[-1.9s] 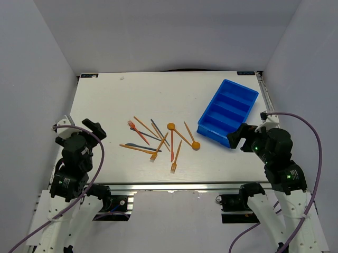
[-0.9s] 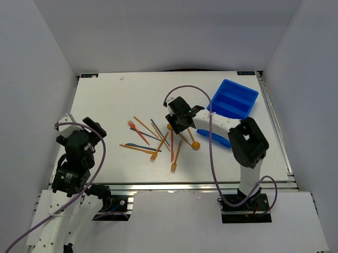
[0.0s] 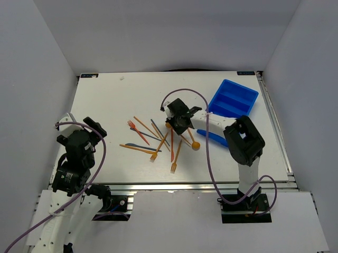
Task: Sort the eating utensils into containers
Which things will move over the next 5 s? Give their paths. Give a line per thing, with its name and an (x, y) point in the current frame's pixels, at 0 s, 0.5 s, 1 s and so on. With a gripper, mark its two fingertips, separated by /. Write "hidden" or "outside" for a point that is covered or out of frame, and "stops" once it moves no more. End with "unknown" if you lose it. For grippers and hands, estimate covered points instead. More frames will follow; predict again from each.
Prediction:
orange spoon: (178, 133) (206, 106) (213, 115) (216, 123) (215, 130) hidden hidden hidden hidden (214, 133) (214, 133)
orange spoon: (192, 135) (192, 135) (192, 135) (192, 135) (192, 135) (192, 135) (192, 135) (191, 135) (188, 129) (213, 119) (218, 124)
robot's right gripper: (177, 131)/(177, 131) (211, 106)/(211, 106) (218, 115)/(218, 115) (216, 118)/(217, 117) (209, 121)/(215, 115) (175, 121)/(188, 112) (187, 132)/(193, 130) (189, 138)/(194, 136) (188, 135)/(188, 135) (216, 116)/(216, 116) (219, 126)/(219, 126)

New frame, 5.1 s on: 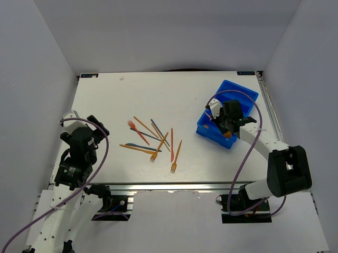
orange spoon: (218, 125) (217, 132) hidden (217, 132) (217, 132) hidden hidden hidden hidden hidden (217, 132)
red-orange knife: (172, 145) (172, 145) (172, 145) (172, 145) (172, 145) (172, 145) (172, 145) (173, 144) (173, 144) (187, 130) (212, 109)
robot's right gripper: (219, 126)/(219, 126) (212, 121)/(225, 112) (183, 126)/(199, 122) (175, 144)/(187, 145) (172, 143)/(181, 143) (169, 137)/(174, 136) (173, 136)/(176, 135) (173, 134)/(173, 134) (173, 134)/(173, 134) (177, 125)/(177, 125) (215, 95)/(215, 95)

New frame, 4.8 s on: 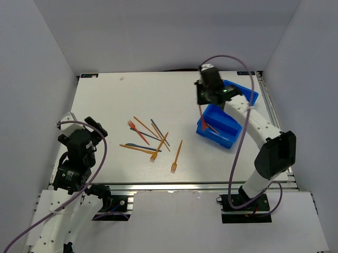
red-orange knife: (202, 113) (226, 104) (224, 113) (222, 120) hidden (222, 121) (222, 121) (222, 121) (222, 121) (222, 121) hidden
dark blue knife: (144, 148) (144, 148) (144, 148) (144, 148) (144, 148) (144, 148) (144, 148) (144, 148) (144, 146) (141, 141) (148, 122)
orange fork: (159, 147) (159, 147) (159, 147) (159, 147) (159, 147) (159, 147) (159, 147) (159, 147) (159, 146) (161, 142) (168, 129)
robot's right gripper: (198, 100)/(198, 100) (217, 93)/(217, 93) (215, 102)/(215, 102) (213, 111)/(224, 100) (177, 99)/(192, 87) (142, 142)/(144, 138) (141, 145)/(143, 141) (148, 148)/(150, 144) (150, 148)/(151, 146) (150, 147)/(150, 147) (155, 124)/(155, 124)

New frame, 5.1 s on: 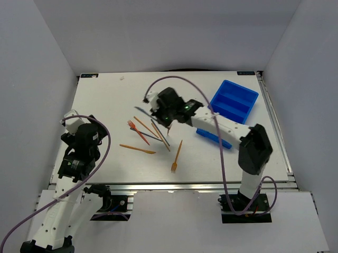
dark blue knife: (151, 118) (180, 106) (210, 101) (223, 109) (224, 118) hidden hidden hidden hidden (223, 121) (223, 121)
orange fork: (170, 126) (182, 138) (186, 143) stops
robot's left gripper: (81, 137)/(98, 126) (81, 137)/(98, 126) (82, 136)/(99, 125) (82, 136)/(99, 125) (83, 136)/(100, 125) (93, 133)/(109, 122) (114, 148)/(125, 137) (122, 151)/(130, 143) (127, 148)/(127, 148) (130, 144)/(130, 144) (143, 139)/(143, 139)
robot's right gripper: (159, 122)/(159, 122) (179, 113)/(179, 113) (223, 111)/(223, 111) (225, 112)/(225, 112) (227, 115)/(227, 115) (186, 109)/(201, 98) (193, 131)/(209, 126) (194, 137)/(208, 132) (192, 140)/(206, 134) (175, 153)/(186, 147) (149, 147)/(159, 144)

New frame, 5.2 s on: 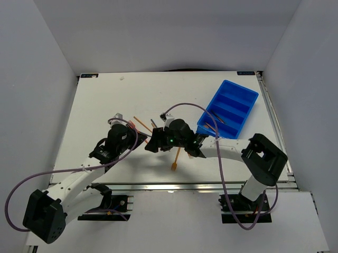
orange knife: hidden (178, 101) (178, 101) (178, 101) (178, 101) (178, 102) (174, 100) (193, 91) (219, 109) (224, 114) (223, 120)
robot's left gripper: (146, 137)/(146, 137) (132, 134)/(142, 129) (110, 131)/(127, 125) (101, 135)/(118, 129) stops
robot's right gripper: (145, 147)/(154, 145) (159, 138)/(167, 136) (168, 115)/(183, 113) (167, 96)/(177, 92) (170, 96)/(176, 94) (173, 96)/(173, 96) (168, 98)/(168, 98) (184, 83)/(184, 83) (214, 103)/(214, 103) (217, 106)/(217, 106) (213, 107)/(224, 97)

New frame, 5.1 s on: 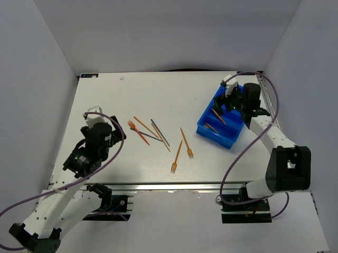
orange fork: (186, 143) (186, 143) (186, 143) (186, 142) (184, 123) hidden hidden (231, 109) hidden (231, 109) (231, 109)
robot's right gripper: (212, 105)/(224, 95) (183, 122)/(198, 117) (187, 144)/(193, 142) (187, 143)/(187, 143) (188, 121)/(188, 121) (231, 94)/(231, 94) (231, 98)/(231, 98) (225, 103)/(236, 93) (182, 111)/(197, 103) (172, 147)/(189, 148) (178, 155)/(178, 155)

